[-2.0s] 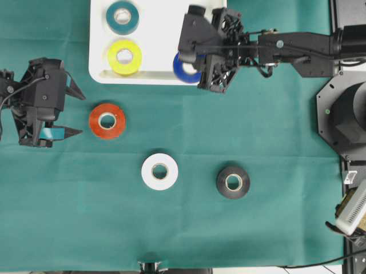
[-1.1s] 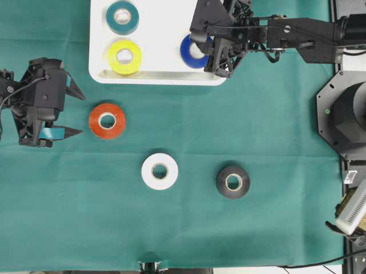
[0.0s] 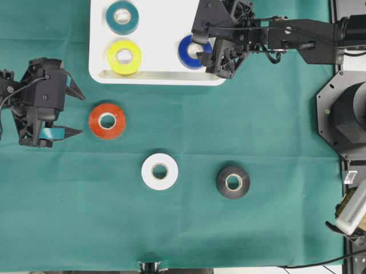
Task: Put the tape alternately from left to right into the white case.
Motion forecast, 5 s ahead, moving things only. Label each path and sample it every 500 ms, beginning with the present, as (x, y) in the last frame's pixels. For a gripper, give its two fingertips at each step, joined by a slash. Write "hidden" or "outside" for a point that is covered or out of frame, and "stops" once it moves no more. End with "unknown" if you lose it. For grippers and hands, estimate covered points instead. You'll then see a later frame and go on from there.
robot's left gripper: (86, 94)/(81, 134) (86, 94)/(81, 134) (86, 94)/(82, 134) (86, 94)/(81, 134) (86, 94)/(81, 134) (88, 111)/(80, 151) (104, 120)/(96, 158) (108, 122)/(100, 159) (113, 122)/(106, 158) (110, 135)/(108, 145) (110, 134)/(108, 144)
robot's right gripper: (197, 55)/(208, 27) (196, 62)/(206, 32) (198, 97)/(202, 65) (202, 122)/(201, 90) (207, 128)/(206, 95) stops

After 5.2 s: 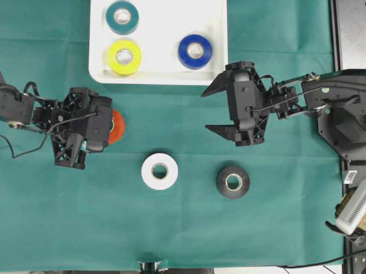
red tape roll: (107, 126) (116, 119) (130, 79) (146, 49) (155, 33) (157, 27) (160, 22) stops
robot's left gripper: (111, 133)/(109, 143) (119, 128)/(117, 138) (134, 87)/(133, 98) (151, 50)/(150, 61) (158, 29)/(158, 40) (158, 18)/(158, 29) (159, 5)/(158, 43) (156, 16)/(154, 54) (143, 52)/(136, 91) (125, 80)/(121, 118) (120, 83)/(116, 121)

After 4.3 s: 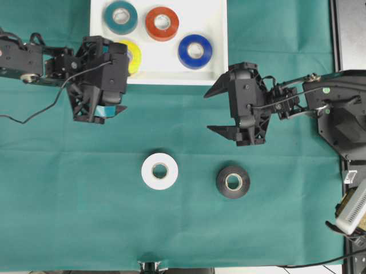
black tape roll: (233, 182) (233, 182) (233, 182) (233, 182) (233, 182) (233, 182) (231, 182) (227, 181) (224, 182) (224, 177) (221, 165)
robot's left gripper: (132, 71)/(128, 109) (120, 83)/(116, 121) (120, 84)/(116, 121) (122, 87)/(118, 125) (126, 89)/(121, 128) (126, 90)/(121, 128) (126, 91)/(121, 129) (126, 91)/(121, 129) (126, 91)/(121, 129) (126, 92)/(121, 130) (126, 95)/(121, 133)
robot's right gripper: (210, 129)/(209, 98) (210, 129)/(209, 98) (213, 145)/(209, 113) (228, 173)/(222, 142) (235, 179)/(228, 148) (233, 186)/(225, 156) (229, 187)/(221, 158) (224, 175)/(223, 172) (224, 176)/(223, 172) (222, 174)/(221, 171) (223, 157)/(222, 154)

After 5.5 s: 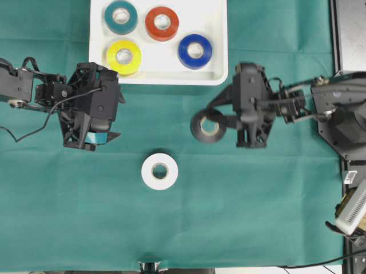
black tape roll: (208, 126) (200, 82) (198, 51) (199, 26) (199, 18) stops
robot's left gripper: (126, 98)/(120, 136) (126, 102)/(119, 141) (126, 106)/(118, 144) (126, 107)/(118, 145) (126, 107)/(118, 145) (126, 108)/(118, 146) stops
robot's right gripper: (211, 117)/(211, 113) (204, 73)/(205, 70) (200, 39)/(201, 36) (205, 16)/(207, 13) (203, 6)/(204, 4) (204, 6)/(206, 4) (197, 18)/outside (196, 24)/outside (195, 70)/(204, 38) (205, 104)/(209, 69) (205, 105)/(209, 70)

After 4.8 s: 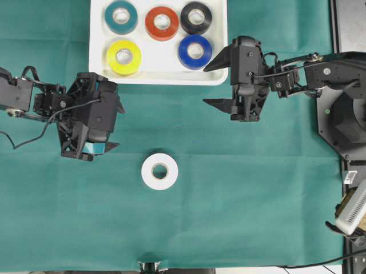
white tape roll: (160, 171) (160, 171) (160, 171) (160, 171) (160, 171) (160, 171) (159, 168) (155, 166) (151, 153) (154, 121) (158, 89)
robot's left gripper: (126, 109)/(118, 147) (131, 117)/(131, 155) (144, 136)/(150, 172) (151, 144)/(159, 178) (151, 142)/(161, 175) (157, 142)/(166, 174) (155, 151)/(158, 160) (152, 152)/(155, 162) (151, 142)/(153, 152) (157, 108)/(159, 118) (157, 68)/(161, 78)

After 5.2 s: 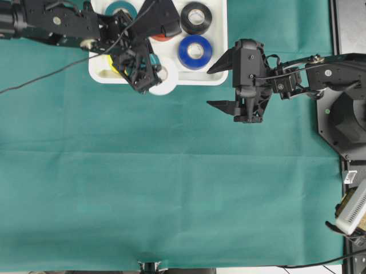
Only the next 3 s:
white tape roll: (159, 76) (157, 55) (161, 50) (161, 56) stops
robot's left gripper: (157, 58)/(162, 67) (155, 38)/(160, 46) (157, 35)/(162, 43) (154, 26)/(167, 56) (154, 27)/(168, 58) (147, 52)/(156, 86) (133, 75)/(139, 111)

